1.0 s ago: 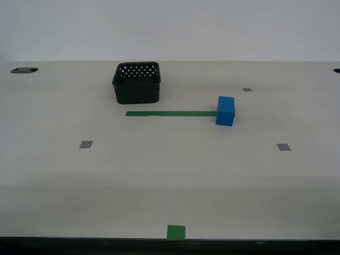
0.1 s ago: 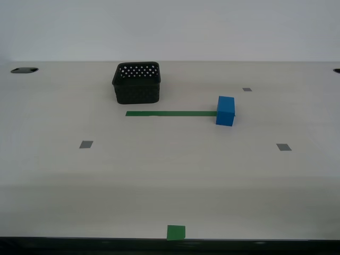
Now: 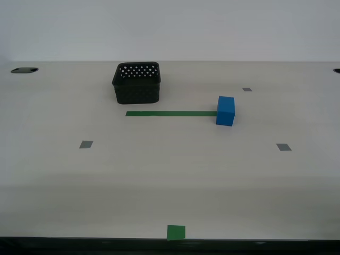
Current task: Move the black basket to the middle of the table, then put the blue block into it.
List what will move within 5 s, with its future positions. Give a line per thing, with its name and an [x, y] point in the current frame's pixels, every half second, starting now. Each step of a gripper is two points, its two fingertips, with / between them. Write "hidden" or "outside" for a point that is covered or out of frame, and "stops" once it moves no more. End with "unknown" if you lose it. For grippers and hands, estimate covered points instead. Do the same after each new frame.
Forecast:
black perforated basket: [137, 83] [137, 83] [137, 83] [137, 83] [137, 83] [137, 83] [142, 84] [155, 88] [161, 95] [166, 104] [169, 112]
robot's left gripper: outside outside outside [95, 49]/[97, 49] [112, 73]/[124, 74] [112, 79]/[124, 81] [125, 89]/[125, 89] [139, 80]/[139, 80] [140, 96]/[140, 96] [149, 98]/[150, 98] [144, 100]/[158, 101]
robot's right gripper: outside outside outside outside [335, 36]/[335, 36] [334, 36]/[334, 36] [334, 36]/[334, 36] [334, 39]/[334, 39] [334, 41]/[334, 41] [332, 41]/[332, 41] [318, 41]/[318, 41]

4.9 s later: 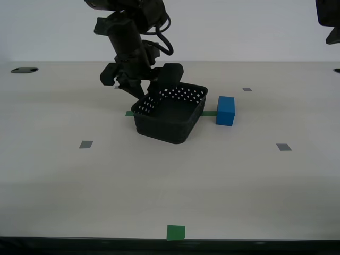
blue block: [226, 111] [226, 111] [226, 111] [227, 111] [230, 112] [231, 112] [206, 86] [175, 60] [151, 107] stops
robot's left gripper: [144, 102]/[156, 103] [148, 55]/[158, 55] [110, 44]/[110, 44] stops
robot's right gripper: [326, 42]/[326, 42] [288, 38]/[291, 39] [226, 86]/[246, 92] [217, 104]/[239, 105] [218, 111]/[239, 113] [222, 113]/[235, 113] [196, 70]/[209, 74] [167, 56]/[179, 60] [161, 53]/[186, 62] stops

